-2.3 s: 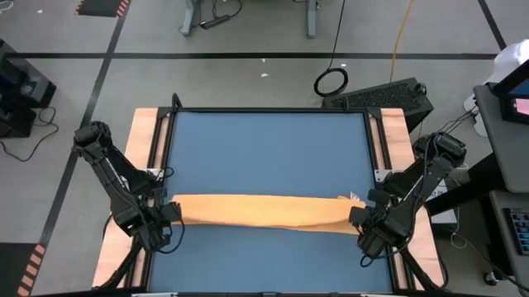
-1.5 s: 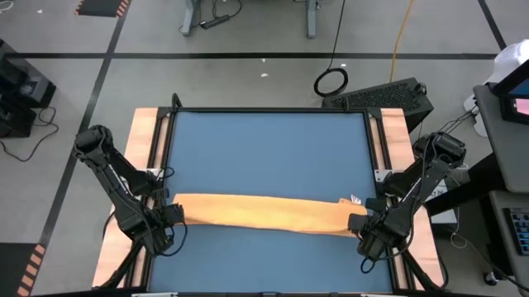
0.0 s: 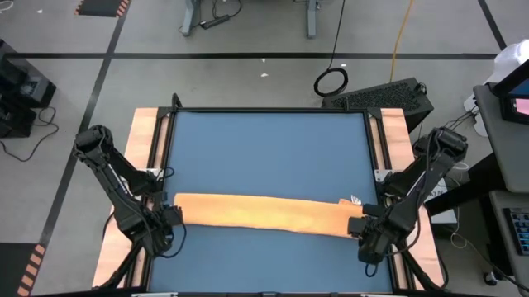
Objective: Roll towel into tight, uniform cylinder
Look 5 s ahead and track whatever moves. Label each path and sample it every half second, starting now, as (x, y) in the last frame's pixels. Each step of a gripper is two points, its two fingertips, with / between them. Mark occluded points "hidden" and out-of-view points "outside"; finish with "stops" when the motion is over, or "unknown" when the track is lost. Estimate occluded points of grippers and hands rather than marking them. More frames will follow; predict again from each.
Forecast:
robot's left gripper: (172, 215)/(172, 224) (213, 214)/(214, 220) (210, 212)/(210, 212) (213, 214)/(213, 214) (246, 216)/(246, 216) (252, 220)/(252, 221) (241, 216)/(241, 216) (208, 206)/(208, 206) (207, 184)/(207, 184) (218, 174)/(218, 174) (197, 183)/(197, 183)
robot's right gripper: (360, 243)/(361, 233) (324, 227)/(324, 225) (311, 225)/(311, 225) (310, 228)/(310, 228) (292, 215)/(292, 215) (281, 214)/(281, 214) (280, 216)/(280, 216) (298, 223)/(298, 223) (299, 233)/(299, 233) (292, 227)/(292, 227) (255, 200)/(255, 200)

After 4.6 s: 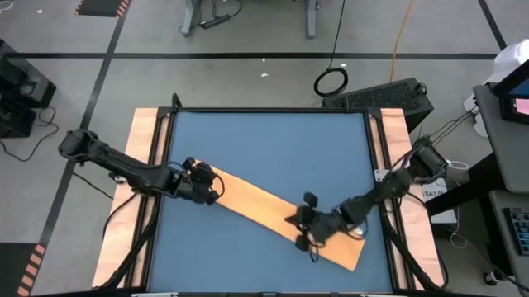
orange towel: (274, 213) (274, 213) (274, 211) (274, 210) (274, 209) (279, 204) (286, 198) (296, 194) stops
robot's left gripper: (218, 175)/(218, 175) (198, 185)/(198, 185) (206, 167)/(206, 167) (213, 168)/(214, 168) (208, 163)/(208, 163) (215, 169)/(215, 169) (215, 171)/(215, 171) (215, 171)/(215, 171) (223, 164)/(223, 164) (223, 144)/(226, 146) (226, 135)/(235, 138)
robot's right gripper: (286, 220)/(286, 220) (250, 200)/(250, 200) (243, 196)/(243, 196) (237, 173)/(237, 173) (231, 176)/(231, 176) (245, 171)/(245, 171) (264, 157)/(264, 157) (269, 155)/(269, 155) (302, 188)/(302, 188) (306, 181)/(306, 181) (283, 174)/(283, 174)

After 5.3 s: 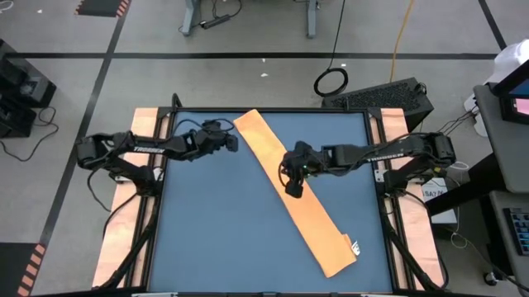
robot's left gripper: (226, 133)/(235, 135) (224, 128)/(237, 128) (235, 130)/(247, 131) (236, 131)/(247, 131) (239, 129)/(245, 130) (242, 129)/(242, 129) (246, 122)/(246, 122) (236, 125)/(241, 126) (235, 125)/(243, 125) (227, 123)/(236, 124) (231, 121)/(241, 122)
robot's right gripper: (281, 172)/(281, 172) (283, 145)/(283, 145) (286, 138)/(286, 138) (284, 135)/(284, 135) (279, 133)/(279, 133) (280, 138)/(280, 138) (284, 141)/(284, 141) stops

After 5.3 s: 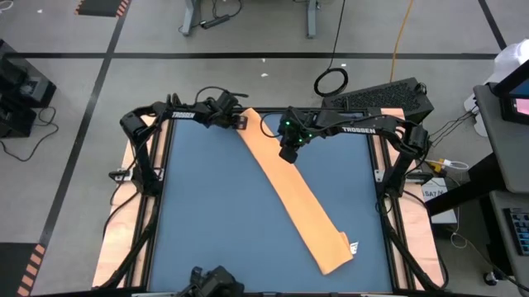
orange towel: (293, 191) (292, 189) (287, 180) (282, 167) (281, 166) (281, 168) (280, 174) (279, 178) stops
robot's left gripper: (231, 122)/(238, 123) (236, 119)/(237, 119) (239, 103)/(239, 103) (239, 89)/(239, 89) (248, 83)/(248, 83) (247, 80)/(248, 80) (239, 80)/(247, 85) (248, 116)/(254, 123) (252, 124)/(257, 129) (253, 135)/(256, 141) (270, 185)/(270, 193)
robot's right gripper: (285, 145)/(285, 145) (285, 145)/(285, 145) (282, 143)/(282, 143) (290, 144)/(290, 144) (302, 191)/(302, 191) (304, 218)/(304, 218) (299, 221)/(299, 221) (297, 222)/(297, 222) (293, 225)/(293, 225) (295, 221)/(295, 221) (292, 230)/(292, 230)

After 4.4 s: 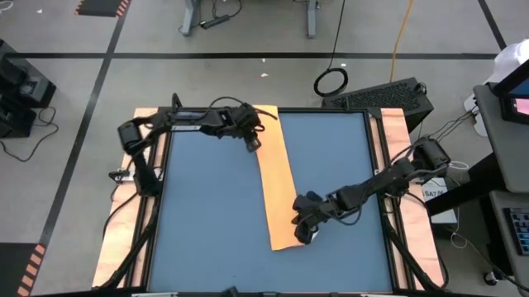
robot's left gripper: (253, 127)/(257, 133) (269, 186)/(269, 194) (267, 179)/(267, 187) (265, 212)/(264, 221) (259, 240)/(256, 260) (272, 245)/(269, 262) (273, 240)/(273, 241) (277, 229)/(277, 230) stops
robot's right gripper: (291, 223)/(291, 223) (297, 226)/(297, 226) (282, 237)/(282, 237) (296, 232)/(296, 232) (298, 238)/(298, 238) (295, 239)/(295, 239) (294, 247)/(294, 247) (297, 236)/(297, 236) (279, 253)/(279, 253) (288, 253)/(288, 253) (276, 245)/(276, 245)

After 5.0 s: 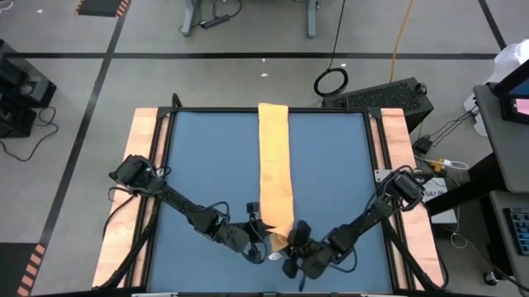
robot's left gripper: (277, 229)/(277, 230) (273, 240)/(273, 242) (278, 237)/(278, 239) (277, 249)/(276, 261) (265, 253)/(264, 267) (269, 245)/(269, 250) (266, 249)/(265, 256) (261, 251)/(258, 265) (263, 250)/(258, 262) (266, 248)/(260, 259) (268, 244)/(261, 255)
robot's right gripper: (276, 245)/(276, 245) (275, 251)/(275, 251) (290, 255)/(290, 255) (301, 256)/(301, 256) (293, 254)/(293, 254) (277, 248)/(277, 248) (277, 256)/(277, 256) (300, 263)/(300, 261) (299, 258)/(297, 250) (297, 256)/(292, 249) (291, 256)/(286, 249)

